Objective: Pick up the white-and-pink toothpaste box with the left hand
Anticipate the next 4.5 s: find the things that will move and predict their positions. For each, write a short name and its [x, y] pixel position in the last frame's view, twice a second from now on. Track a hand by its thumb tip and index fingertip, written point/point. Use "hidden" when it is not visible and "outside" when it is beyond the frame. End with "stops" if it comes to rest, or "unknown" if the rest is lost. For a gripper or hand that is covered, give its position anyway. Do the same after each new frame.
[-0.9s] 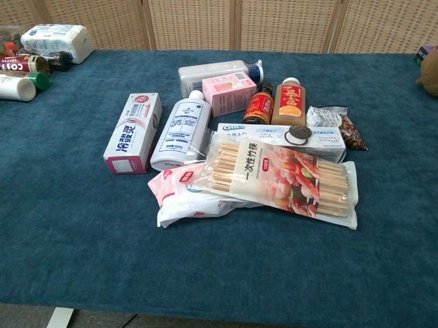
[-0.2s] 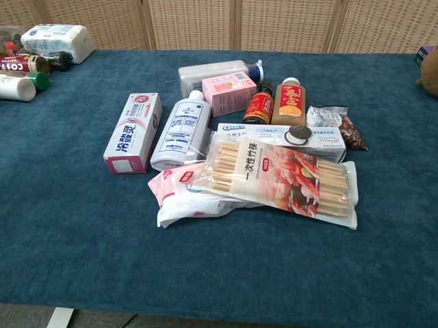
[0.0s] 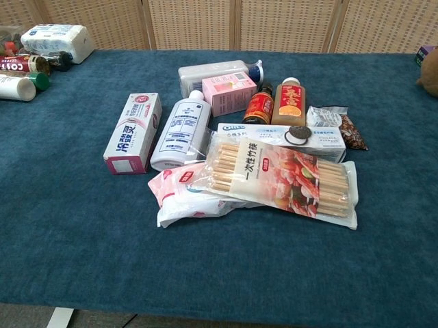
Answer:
white-and-pink toothpaste box: [133, 133] [133, 133] [133, 133] [123, 131] [97, 127] [92, 126] [92, 126] [92, 131] [81, 77] [74, 45]
left robot hand: outside [57, 167]/[103, 108] [107, 188]/[155, 135] [91, 194]/[142, 144] [17, 173]/[68, 126] [0, 150]/[42, 89] [55, 148]/[81, 90] [92, 143]/[100, 112] [82, 94]/[81, 49] [77, 64]/[70, 12]

